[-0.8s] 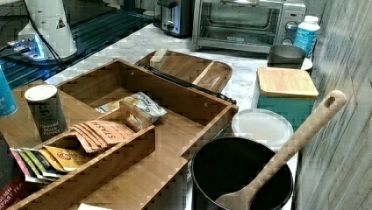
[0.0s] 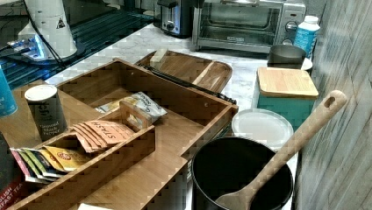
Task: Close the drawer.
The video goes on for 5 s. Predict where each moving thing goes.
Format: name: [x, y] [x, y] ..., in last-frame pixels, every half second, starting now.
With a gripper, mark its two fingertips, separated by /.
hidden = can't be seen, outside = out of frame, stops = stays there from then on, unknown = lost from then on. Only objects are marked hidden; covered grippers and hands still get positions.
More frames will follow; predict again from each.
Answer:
wooden drawer with black handle: [146, 108] [146, 108] [146, 108] [146, 108] [146, 108] [146, 108] [146, 108] [130, 118] [97, 139] [70, 157] [67, 159]
silver and yellow snack packet: [134, 107] [134, 107] [134, 107] [134, 107] [134, 107] [134, 107] [134, 107] [124, 113] hidden hidden hidden
black robot gripper: outside outside [187, 83]/[190, 84] [187, 82]/[190, 83] [187, 82]/[191, 83] [188, 84]/[192, 85] [189, 86]/[192, 88] [178, 96]/[182, 97] [158, 110]/[162, 112] [141, 118]/[146, 120] [139, 118]/[144, 120]

